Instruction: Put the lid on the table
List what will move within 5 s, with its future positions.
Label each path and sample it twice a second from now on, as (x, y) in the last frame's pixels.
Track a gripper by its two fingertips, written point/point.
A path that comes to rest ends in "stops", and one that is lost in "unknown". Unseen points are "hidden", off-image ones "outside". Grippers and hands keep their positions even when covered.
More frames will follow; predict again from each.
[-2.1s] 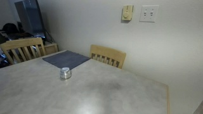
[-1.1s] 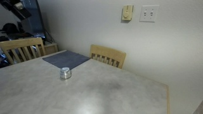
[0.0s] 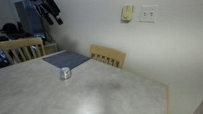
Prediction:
gripper: (62, 23)/(53, 24) (56, 41)/(50, 38) (57, 42)/(50, 39) (64, 53)/(56, 50) (64, 55)/(56, 52) (68, 56)/(60, 52) (66, 62)/(58, 57) (63, 65)/(57, 60) (67, 69)/(61, 64) (66, 71)/(61, 66) (66, 72)/(61, 67)

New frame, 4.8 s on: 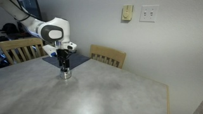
round silver lid: (65, 70) (65, 70) (65, 70) (65, 70) (65, 70) (65, 68) (64, 64) (66, 61) (71, 64) (76, 70) (80, 74)
gripper: (66, 71)/(61, 66) (67, 72)/(62, 68) (67, 74)/(62, 69) (67, 73)/(62, 69) (66, 73)/(63, 70) (64, 72)/(61, 69) (64, 67)/(60, 65) (67, 63)/(63, 60) (71, 68)/(68, 63) (76, 75)/(74, 69) (80, 81)/(78, 75)

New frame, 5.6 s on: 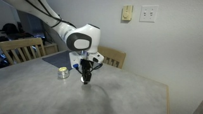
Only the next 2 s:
round silver lid: (85, 79) (85, 80) (86, 83) stops

